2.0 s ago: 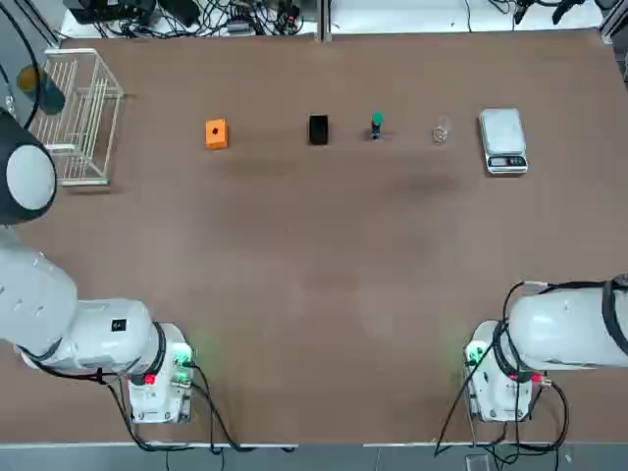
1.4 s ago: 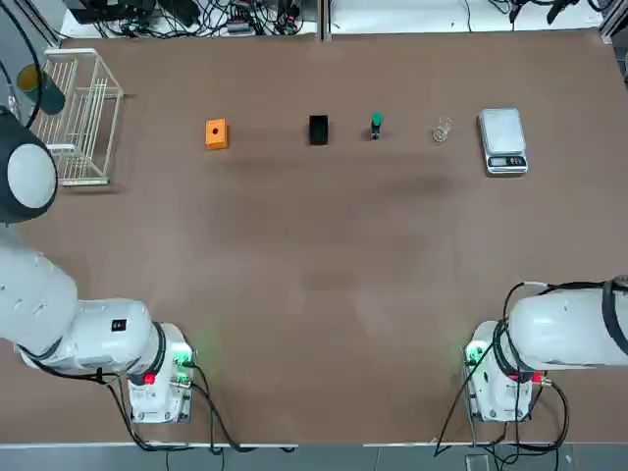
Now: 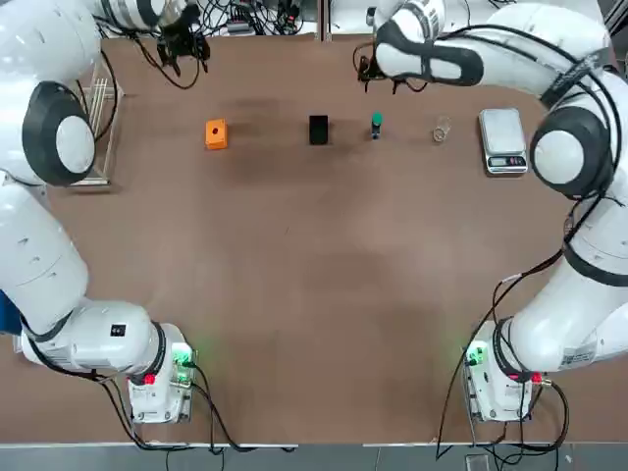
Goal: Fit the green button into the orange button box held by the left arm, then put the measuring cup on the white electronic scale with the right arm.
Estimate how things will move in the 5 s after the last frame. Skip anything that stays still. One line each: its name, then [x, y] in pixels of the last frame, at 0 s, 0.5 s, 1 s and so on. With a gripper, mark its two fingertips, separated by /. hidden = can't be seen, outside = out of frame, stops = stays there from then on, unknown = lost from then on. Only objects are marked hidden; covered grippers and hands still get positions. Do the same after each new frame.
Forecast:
orange button box cover: [216, 133] [216, 133] [216, 133] [216, 133] [216, 133] [216, 133] [216, 133] [216, 133] [215, 130] [216, 111] [216, 92]
green push button: [376, 126] [376, 126] [376, 126] [376, 126] [376, 126] [376, 126] [376, 126] [369, 109] [338, 98] [330, 108] [323, 117]
left gripper: [179, 76]/[207, 72] [192, 114]/[219, 111] [195, 126]/[222, 123] [200, 132]/[226, 129] [201, 134]/[227, 131] [202, 136]/[228, 133] [203, 136]/[228, 133] [204, 136]/[227, 134] [203, 132]/[227, 130] [204, 113]/[228, 111] [205, 94]/[229, 92]
right gripper: [366, 92]/[394, 94] [364, 98]/[391, 100] [365, 116]/[391, 118] [365, 120]/[388, 122] [368, 123]/[386, 125] [371, 124]/[383, 125] [371, 124]/[382, 125] [364, 106]/[374, 107] [333, 96]/[344, 97] [325, 105]/[336, 106] [318, 114]/[328, 115]

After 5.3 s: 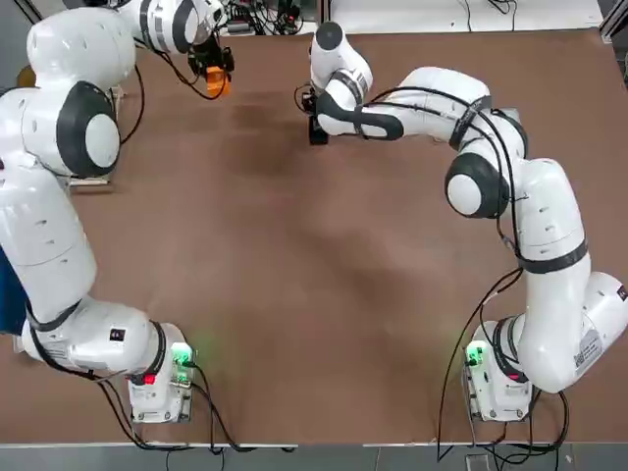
orange button box cover: [217, 80] [223, 78] [226, 78] [231, 72] [242, 63] [265, 72] [281, 83] [296, 97] [306, 101] [313, 104] [317, 110]
left gripper: [205, 82]/[230, 80] [211, 80]/[237, 79] [214, 79]/[238, 78] [218, 74]/[243, 73] [229, 65]/[255, 63] [253, 73]/[278, 71] [268, 85]/[294, 83] [284, 98]/[309, 97] [294, 102]/[318, 101] [302, 105]/[325, 103] [305, 109]/[329, 108]
right gripper: [313, 120]/[324, 121] [313, 124]/[324, 125] [313, 124]/[324, 125] [312, 125]/[325, 126] [311, 118]/[330, 120] [321, 93]/[346, 96] [361, 57]/[390, 64] [412, 30]/[445, 36] [476, 19]/[515, 21] [520, 15]/[561, 15] [523, 18]/[562, 18]

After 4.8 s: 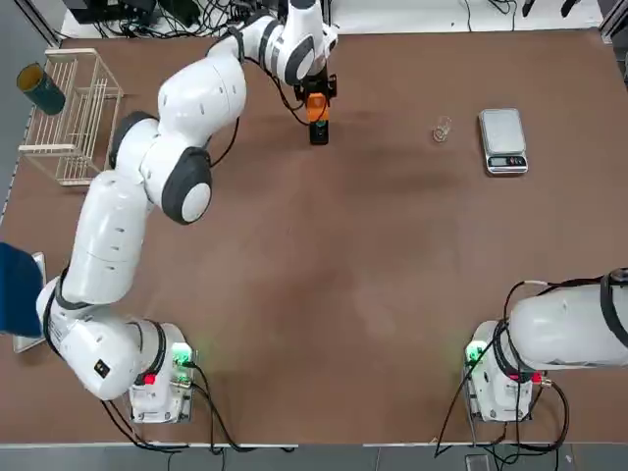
orange button box cover: [317, 107] [317, 114] [318, 117] [318, 119] stops
left gripper: [305, 107]/[329, 106] [305, 113]/[329, 112] [306, 116]/[330, 115] [306, 118]/[330, 117] stops
right gripper: [524, 17]/[564, 17] [513, 26]/[551, 26] [472, 59]/[504, 61] [440, 94]/[468, 98] [428, 113]/[452, 118] [427, 120]/[445, 126] [429, 123]/[443, 127] [431, 124]/[443, 128] stops

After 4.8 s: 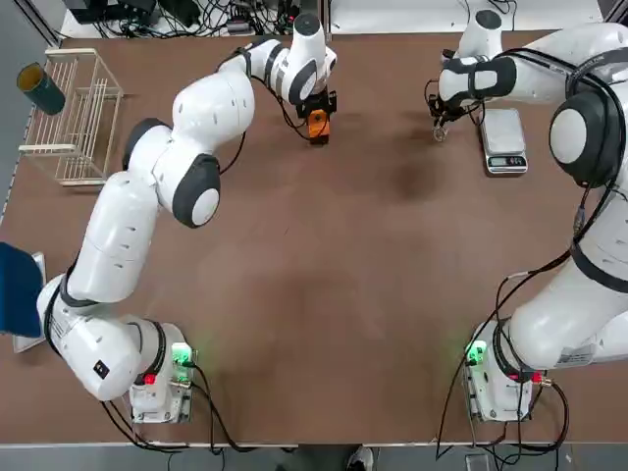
clear measuring cup: [442, 130] [442, 130] [441, 129] [441, 128] [446, 118] [467, 107] [503, 111] [506, 118] stops
right gripper: [435, 126]/[443, 128] [436, 126]/[443, 128] [436, 125]/[443, 127] [436, 124]/[443, 126] [441, 114]/[448, 116] [461, 104]/[468, 106] [498, 108]/[504, 110] [501, 115]/[508, 117] stops

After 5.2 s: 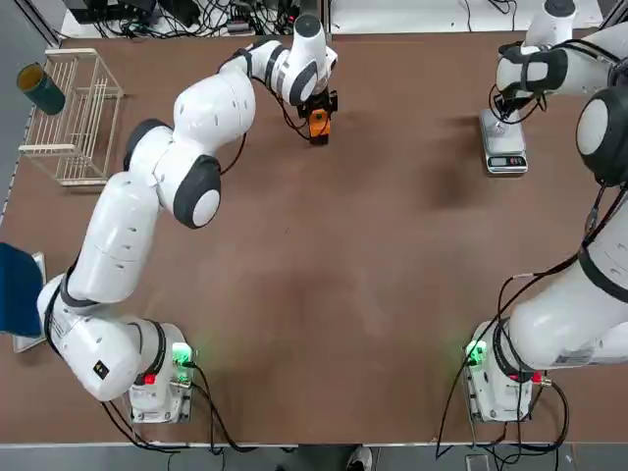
left gripper: [307, 121]/[331, 120] [307, 121]/[331, 120] [307, 121]/[331, 120] [306, 120]/[333, 118] [305, 115]/[331, 113] [304, 106]/[323, 104] [308, 105]/[321, 104] [311, 104]/[318, 103] [314, 105]/[318, 105] [318, 109]/[322, 109] [318, 112]/[322, 112]
right gripper: [499, 118]/[506, 120] [498, 119]/[508, 121] [496, 119]/[510, 121] [496, 119]/[511, 121] [498, 113]/[515, 114] [506, 92]/[531, 87] [512, 64]/[542, 59] [518, 36]/[553, 31] [525, 16]/[562, 11] [532, 10]/[570, 5] [529, 10]/[567, 5]

